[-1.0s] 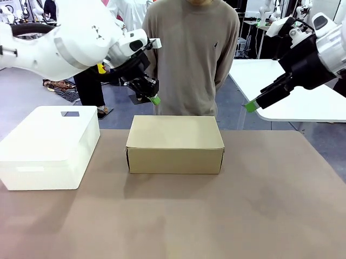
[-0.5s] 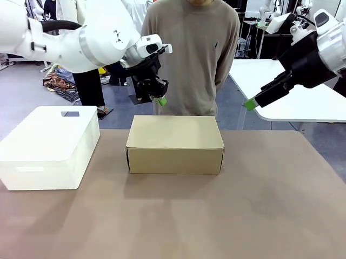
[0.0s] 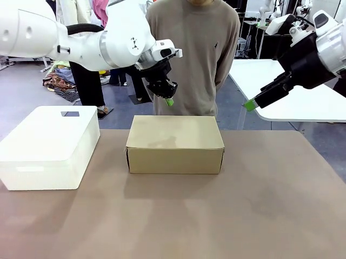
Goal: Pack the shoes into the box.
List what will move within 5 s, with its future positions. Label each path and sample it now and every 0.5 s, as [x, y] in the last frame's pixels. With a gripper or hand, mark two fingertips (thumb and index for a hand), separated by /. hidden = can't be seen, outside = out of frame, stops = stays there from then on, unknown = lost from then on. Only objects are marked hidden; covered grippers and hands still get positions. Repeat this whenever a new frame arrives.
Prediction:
robot's left gripper: [172, 105]/[172, 105] [173, 113]/[172, 113] [173, 120]/[172, 120] [172, 109]/[172, 109] [171, 103]/[171, 103] [172, 103]/[172, 103] [172, 103]/[172, 103] [170, 102]/[170, 102] [146, 105]/[146, 105] [131, 103]/[126, 100] [124, 104]/[113, 96]

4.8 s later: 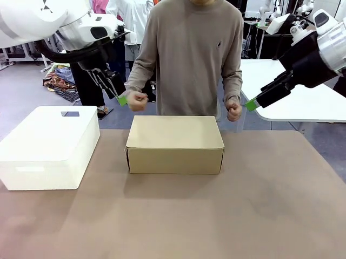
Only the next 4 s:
brown cardboard shoe box: [175, 145] [175, 145] [189, 137] [233, 115] [286, 90] [284, 93] stops
hand on the left: [146, 96]/[145, 101] [133, 119]/[128, 139] [145, 113]/[140, 136] [202, 103]/[205, 121] [274, 92]/[287, 103] [279, 96]/[290, 105] [220, 110]/[222, 116] [191, 115]/[188, 119] [192, 113]/[189, 118]
hand on the right: [229, 109]/[231, 112] [222, 127]/[225, 144] [228, 115]/[234, 130] [245, 92]/[253, 99] [264, 68]/[273, 66] [259, 73]/[268, 71] outside outside [212, 114]/[215, 115]
robot's left gripper: [124, 104]/[115, 98] [125, 106]/[111, 95] [130, 108]/[116, 98] stops

